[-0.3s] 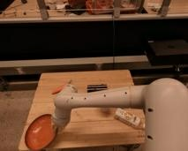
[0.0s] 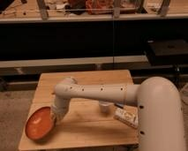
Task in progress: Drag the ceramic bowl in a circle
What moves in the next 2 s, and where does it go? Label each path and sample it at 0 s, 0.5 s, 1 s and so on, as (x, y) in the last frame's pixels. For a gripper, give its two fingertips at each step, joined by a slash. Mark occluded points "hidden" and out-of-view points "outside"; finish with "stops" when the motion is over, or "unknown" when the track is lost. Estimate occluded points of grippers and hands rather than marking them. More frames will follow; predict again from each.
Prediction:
orange ceramic bowl: (40, 123) (49, 112) (60, 105) (62, 115) (61, 123)
robot's right gripper: (52, 122)/(51, 122) (57, 108)/(56, 108) (71, 107)/(70, 106) (76, 117)/(75, 116) (71, 131)/(69, 130)

